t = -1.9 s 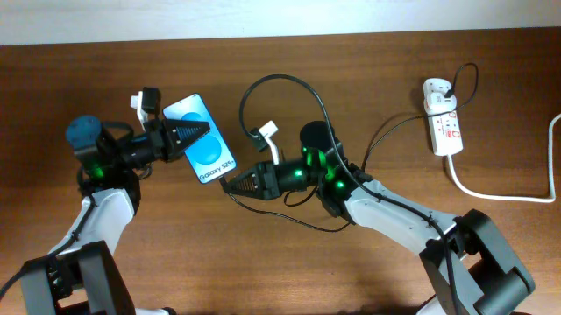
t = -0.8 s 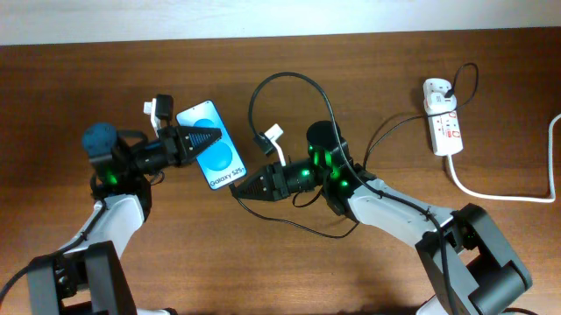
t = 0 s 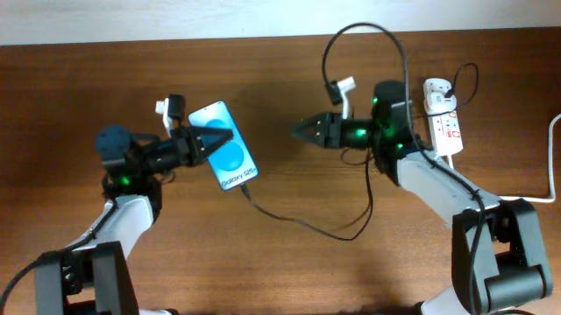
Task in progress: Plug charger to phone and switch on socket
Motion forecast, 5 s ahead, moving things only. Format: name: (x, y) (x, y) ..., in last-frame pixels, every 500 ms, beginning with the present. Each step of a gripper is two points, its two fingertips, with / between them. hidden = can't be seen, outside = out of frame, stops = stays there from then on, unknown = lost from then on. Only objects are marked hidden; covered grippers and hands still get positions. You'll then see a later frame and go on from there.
blue-screen Galaxy smartphone: (223, 145) (257, 109) (262, 146) (256, 157) (254, 162) stops
black charging cable: (369, 164) (376, 155) (380, 166) stops
robot's left gripper: (232, 133)/(232, 133) (263, 98)/(263, 98) (271, 142)/(271, 141) (257, 152)/(260, 151) (247, 160)/(258, 156) (242, 163)/(253, 155) (237, 165)/(248, 158) (197, 213)/(197, 213) (139, 252)/(161, 249) (122, 286)/(179, 279) (123, 290)/(179, 283)
robot's right gripper: (291, 127)/(295, 127) (369, 66)/(390, 68) (346, 151)/(376, 149) (341, 174)/(375, 170) (340, 174)/(375, 170) (340, 173)/(375, 169) (339, 174)/(375, 170) (340, 169)/(381, 164) (346, 203)/(346, 203) (493, 155)/(493, 156) (470, 133)/(470, 133)

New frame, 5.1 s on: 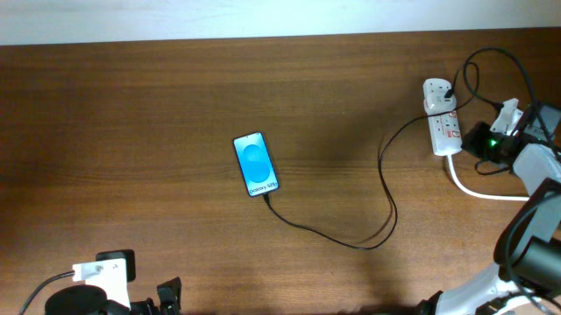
robot's right gripper: (463, 137)/(464, 137) (453, 113)/(454, 113) (457, 112)/(457, 113) (452, 112)/(452, 112) (451, 110)/(451, 110) (450, 111)/(450, 111) (448, 111)/(448, 111) (447, 111)/(447, 112) (445, 115)/(445, 115) (448, 136)/(449, 137) (508, 136)/(519, 144)

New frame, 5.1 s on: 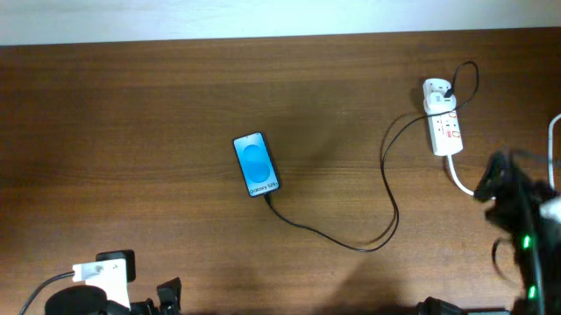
robot's left gripper: (123, 290)/(179, 283) (123, 290)/(179, 283) (123, 290)/(179, 283) (123, 290)/(179, 283) (123, 291)/(179, 283) (123, 291)/(179, 283) (123, 291)/(179, 283) (123, 291)/(179, 283) (124, 291)/(180, 283) (118, 267)/(174, 260) (157, 200)/(204, 204)
robot's right gripper: (493, 156)/(534, 182) (459, 218)/(503, 248) (443, 232)/(490, 251) (453, 196)/(501, 204) (426, 179)/(468, 175) (422, 178)/(462, 174) (403, 187)/(444, 190) stops

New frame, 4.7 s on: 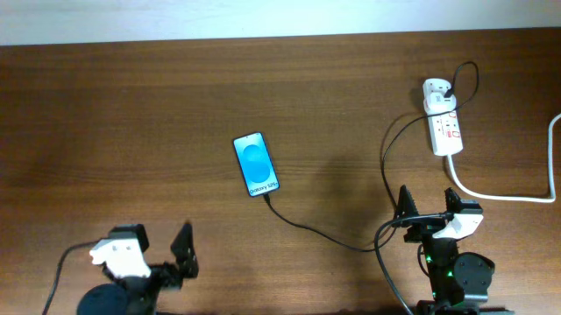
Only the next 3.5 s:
robot's left gripper: (136, 227)/(187, 224) (169, 196)/(213, 203) (158, 196)/(205, 201) stops

